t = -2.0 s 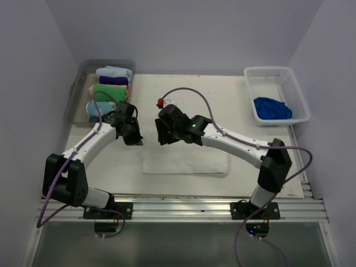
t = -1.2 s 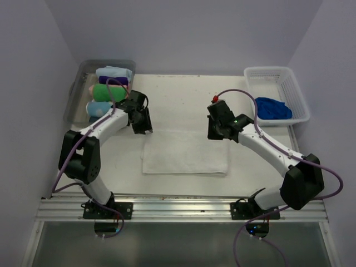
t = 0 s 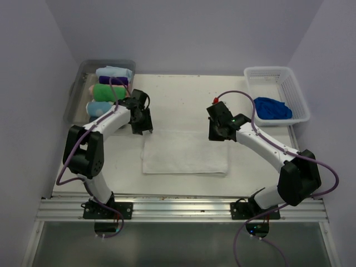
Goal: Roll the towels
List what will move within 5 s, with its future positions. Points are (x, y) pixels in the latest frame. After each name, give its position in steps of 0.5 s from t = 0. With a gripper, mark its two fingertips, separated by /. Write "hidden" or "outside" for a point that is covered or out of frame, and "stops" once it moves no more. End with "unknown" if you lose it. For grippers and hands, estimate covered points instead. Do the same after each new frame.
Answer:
robot's left gripper: (143, 134)/(151, 132) (148, 133)/(148, 133) (149, 118)/(149, 118) (152, 119)/(152, 119) (152, 118)/(152, 118) (155, 108)/(155, 108) (147, 110)/(159, 107) (164, 124)/(168, 123) (156, 137)/(158, 136) (158, 138)/(160, 137) (155, 138)/(157, 138)
robot's right gripper: (211, 138)/(213, 138) (212, 139)/(214, 139) (214, 141)/(216, 141) (213, 146)/(224, 146) (219, 151)/(221, 151) (221, 150)/(221, 150) (220, 150)/(228, 151) (220, 138)/(220, 138) (218, 141)/(218, 141) (222, 139)/(222, 139) (220, 148)/(220, 148)

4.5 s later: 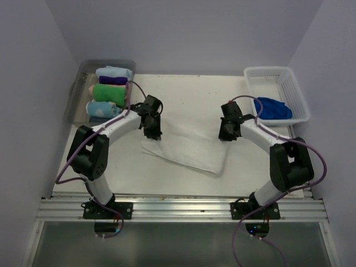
white towel: (186, 146) (184, 151) (183, 154) (184, 153) (184, 152) stops
robot's left gripper: (158, 139)/(160, 139) (155, 137)/(157, 137) (168, 118)/(170, 118) (173, 118)/(174, 118) (162, 117)/(164, 117) (163, 128)/(164, 128) (170, 116)/(177, 116) (166, 139)/(166, 139) (166, 169)/(166, 169) (172, 182)/(172, 182) (178, 172)/(178, 172)
robot's right gripper: (222, 139)/(222, 139) (219, 150)/(219, 150) (219, 155)/(220, 155) (219, 152)/(219, 152) (216, 153)/(216, 153) (212, 163)/(212, 163) (206, 169)/(206, 169) (197, 169)/(197, 169) (202, 172)/(202, 172) (197, 180)/(197, 180) (186, 180)/(186, 180)

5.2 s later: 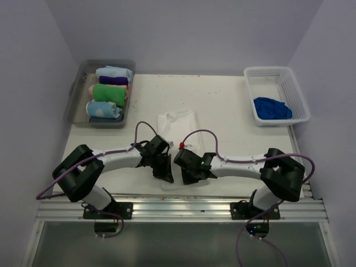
white towel: (182, 150) (182, 150) (181, 149) (181, 149) (181, 149) (181, 149) (181, 149) (182, 144) (183, 140) (184, 137) (184, 136)
robot's left gripper: (173, 181)/(173, 181) (172, 177)/(172, 177) (168, 173)/(168, 173) (155, 179)/(163, 179) (156, 184)/(163, 182) (159, 186)/(164, 185) (161, 185)/(161, 185) (162, 178)/(162, 178) (163, 167)/(163, 167) (164, 152)/(164, 152) (160, 148)/(163, 147)
robot's right gripper: (185, 182)/(185, 182) (200, 173)/(200, 173) (202, 177)/(202, 177) (201, 181)/(209, 180) (201, 184)/(207, 184) (201, 184)/(205, 184) (201, 184)/(205, 185) (204, 179)/(204, 179) (205, 168)/(205, 168) (205, 156)/(205, 156) (203, 151)/(203, 151)

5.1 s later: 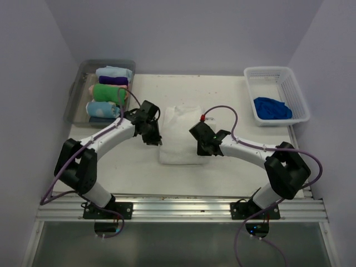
white towel: (184, 136) (184, 136) (184, 136) (185, 136) (187, 141) (190, 146) (193, 149) (193, 148) (193, 148) (192, 150) (188, 153)
robot's left gripper: (158, 144)/(161, 143) (170, 150)/(171, 149) (173, 146)/(173, 146) (172, 144)/(172, 143) (169, 147)/(169, 147) (167, 147)/(167, 146) (168, 147)/(168, 147) (170, 146)/(170, 146) (171, 145)/(171, 145) (153, 129)/(155, 128) (145, 154)/(158, 148)
robot's right gripper: (203, 152)/(203, 152) (200, 147)/(206, 147) (196, 147)/(197, 147) (196, 145)/(197, 145) (197, 146)/(197, 146) (196, 157)/(197, 157) (190, 162)/(197, 160) (181, 171)/(189, 162) (185, 174)/(188, 170) (180, 175)/(180, 175) (176, 171)/(176, 171)

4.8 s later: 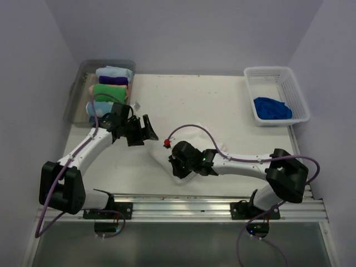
robot's left gripper: (145, 143)/(158, 138) (150, 155)/(163, 148) (162, 155)/(162, 155) (160, 156)/(161, 156) (159, 157)/(160, 157) (153, 147)/(159, 143) (157, 147)/(158, 146) (166, 150)/(166, 150) (172, 149)/(172, 149) (175, 150)/(175, 150) (176, 149)/(176, 149)
robot's right gripper: (175, 173)/(175, 173) (175, 173)/(175, 173) (175, 173)/(176, 172) (160, 172)/(172, 162) (170, 168)/(170, 168) (168, 165)/(169, 165) (170, 163)/(170, 163) (171, 162)/(171, 162) (172, 161)/(173, 161) (181, 153)/(189, 150) (178, 163)/(179, 163)

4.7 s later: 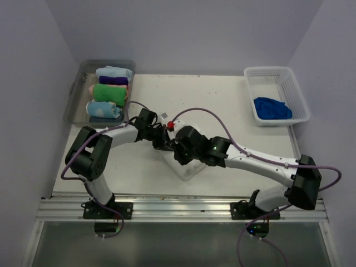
robot's left gripper: (175, 150)/(175, 150) (176, 149)/(176, 149) (167, 139)/(170, 139) (155, 150)/(168, 144) (160, 151)/(172, 145) (169, 147)/(170, 147) (167, 148)/(169, 147) (166, 149)/(167, 148) (153, 144)/(166, 137) (153, 148)/(167, 141) (153, 152)/(168, 145)
robot's right gripper: (176, 156)/(177, 156) (184, 163)/(184, 162) (186, 162)/(186, 162) (185, 162)/(185, 162) (185, 162)/(185, 162) (184, 162)/(190, 158) (175, 170)/(185, 158) (182, 166)/(185, 163) (176, 167)/(179, 164) (173, 168)/(175, 167) (172, 166)/(175, 166)

